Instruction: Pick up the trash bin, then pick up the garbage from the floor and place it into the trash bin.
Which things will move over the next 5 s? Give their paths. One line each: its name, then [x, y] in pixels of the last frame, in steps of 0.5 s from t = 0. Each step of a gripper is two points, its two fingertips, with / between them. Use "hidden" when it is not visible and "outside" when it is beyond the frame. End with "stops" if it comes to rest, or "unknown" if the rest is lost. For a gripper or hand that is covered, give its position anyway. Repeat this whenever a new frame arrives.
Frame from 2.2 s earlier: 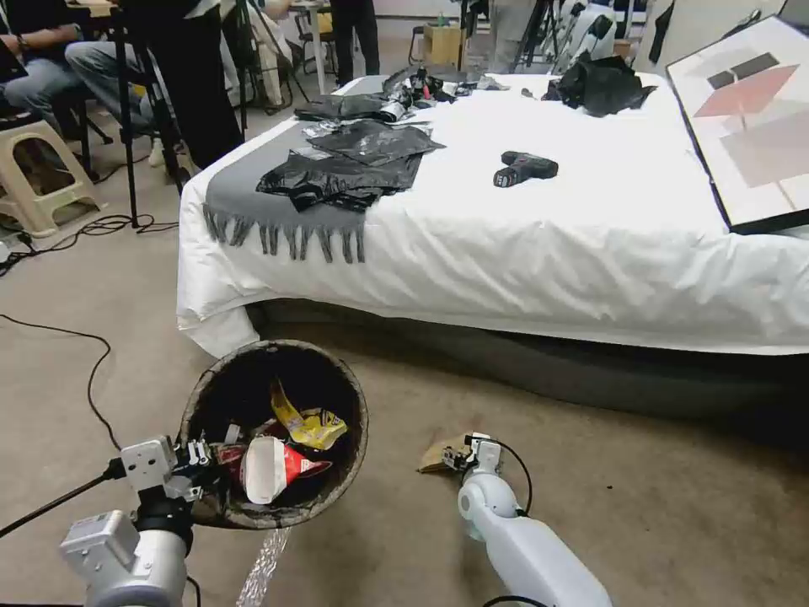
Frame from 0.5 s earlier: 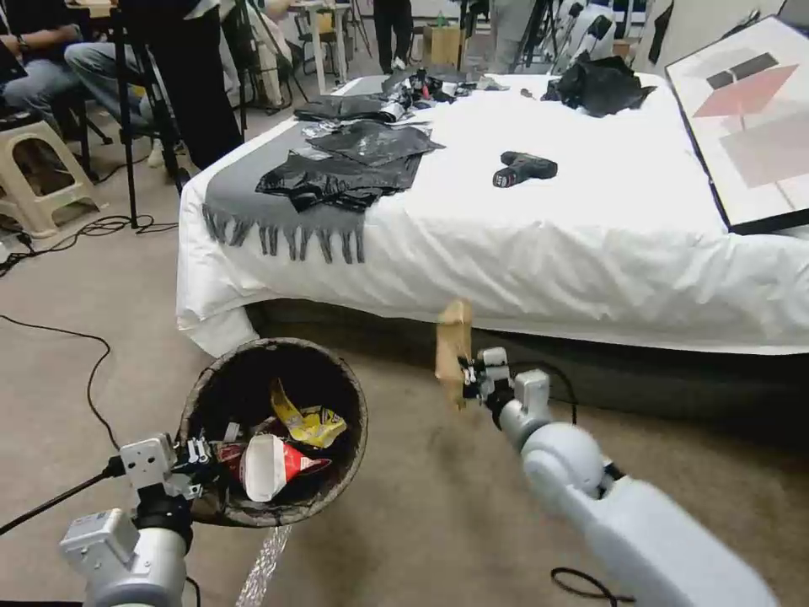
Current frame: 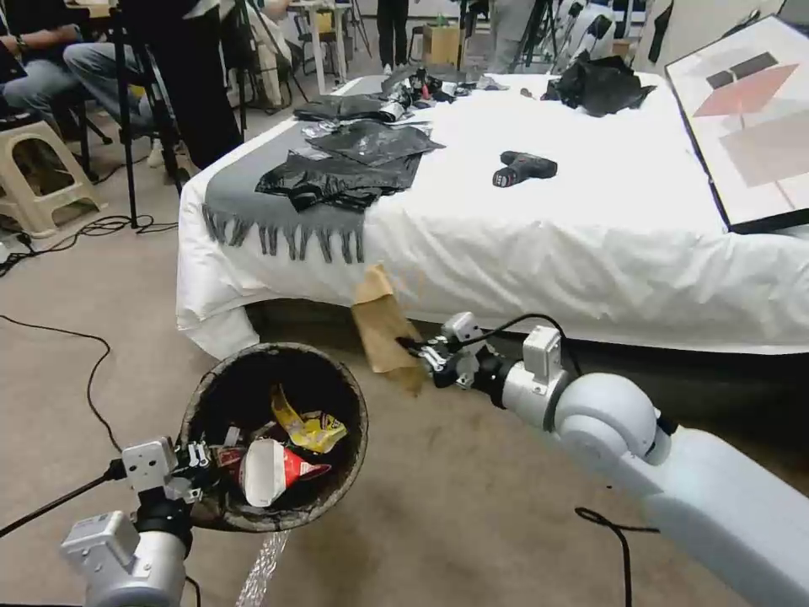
brown paper bag: [386, 331] [292, 349] [280, 371] [269, 394] [261, 413] [259, 429] [258, 441] stops
robot's right gripper: [417, 340]/[417, 340] [322, 352]/[322, 353] [274, 401]/[274, 401] [274, 417]/[271, 421] [280, 397]/[250, 433] [294, 382]/[245, 437] [293, 374]/[244, 429] [297, 345]/[241, 403] [374, 300]/[318, 350] [475, 294]/[414, 329] [549, 312]/[482, 334]

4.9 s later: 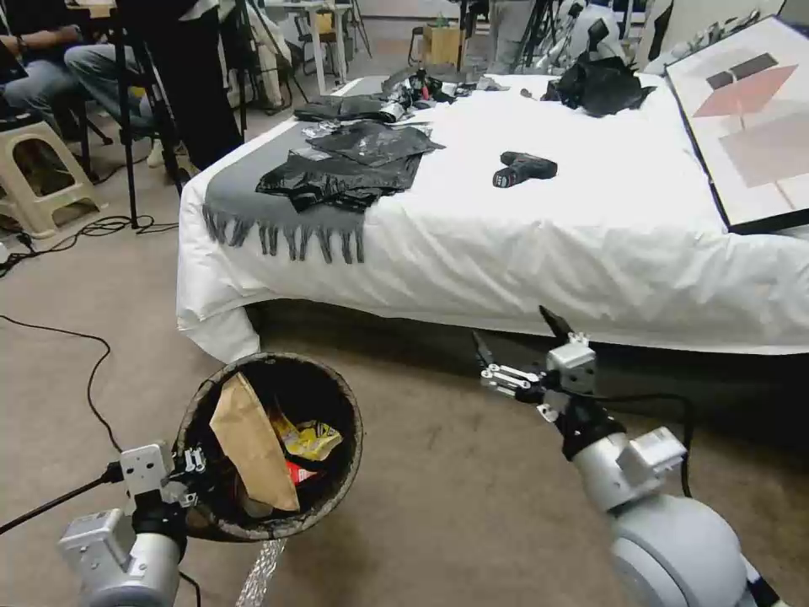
robot's right gripper: [531, 308]/[466, 333] [584, 342]/[511, 359] [586, 372]/[511, 382] [585, 370]/[510, 380] [584, 368]/[510, 379] [581, 367]/[508, 378] stops

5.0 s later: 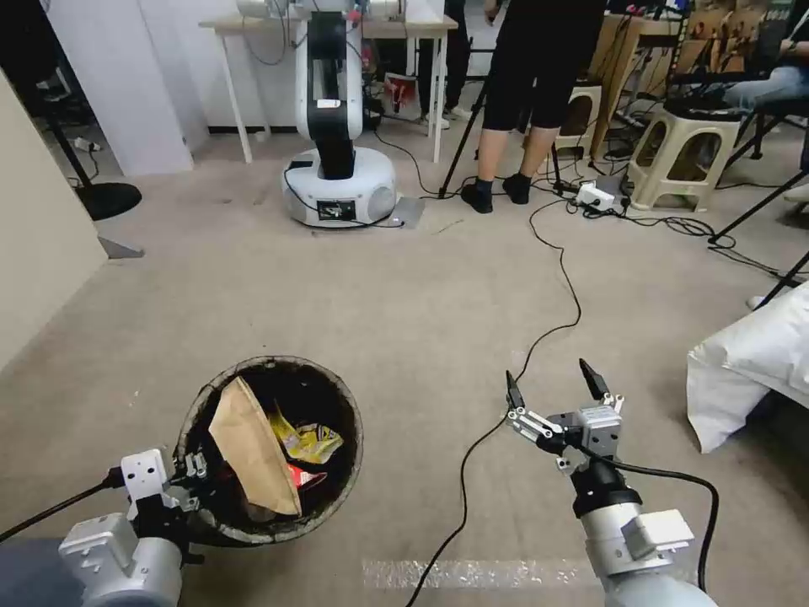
trash bin with black liner: [269, 451] [269, 452] [276, 453] [289, 430] [292, 413] [296, 414] [300, 427] [301, 440] [303, 453] [286, 484] [288, 482]
brown paper bag: [253, 446] [254, 447] [263, 449] [276, 428] [279, 411] [284, 412] [287, 424] [289, 436] [291, 448] [268, 487] [278, 479]
robot's left gripper: [194, 436]/[196, 436] [193, 436]/[195, 435] [202, 448]/[204, 448] [221, 426]/[223, 425] [227, 401]/[228, 400] [235, 413]/[236, 412] [242, 432]/[243, 431] [247, 442]/[249, 441] [248, 450]/[249, 449] [233, 455]/[258, 437] [213, 464]/[263, 429]
robot's right gripper: [578, 363]/[506, 373] [580, 361]/[508, 371] [579, 363]/[508, 373] [577, 367]/[507, 378] [566, 368]/[498, 381] [560, 369]/[493, 382] [554, 369]/[487, 382] [553, 366]/[486, 380] stops

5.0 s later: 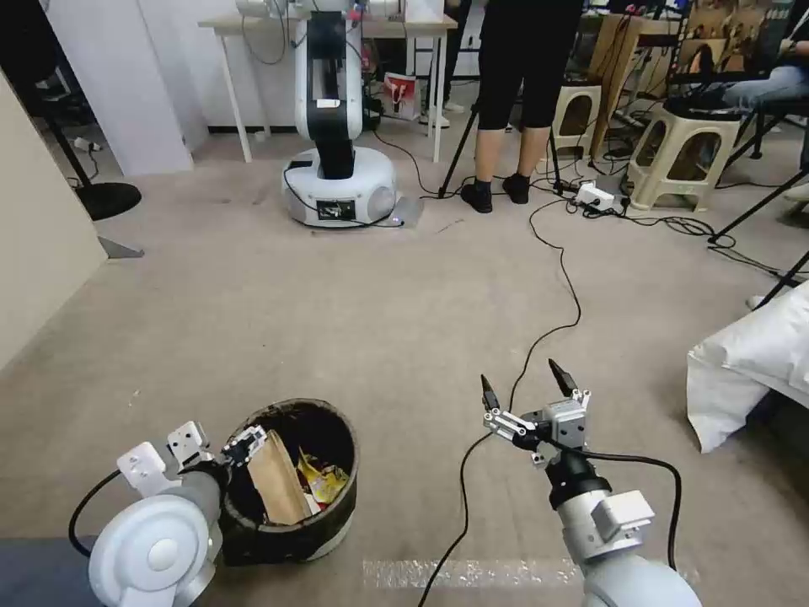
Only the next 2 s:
robot's left gripper: [213, 464]/[263, 429] [175, 415]/[233, 385] [134, 402]/[215, 389] [124, 445]/[211, 427] [124, 447]/[211, 429]
robot's right gripper: [548, 363]/[482, 377] [549, 360]/[482, 373] [574, 372]/[504, 381] [569, 380]/[498, 388] [569, 380]/[497, 389]

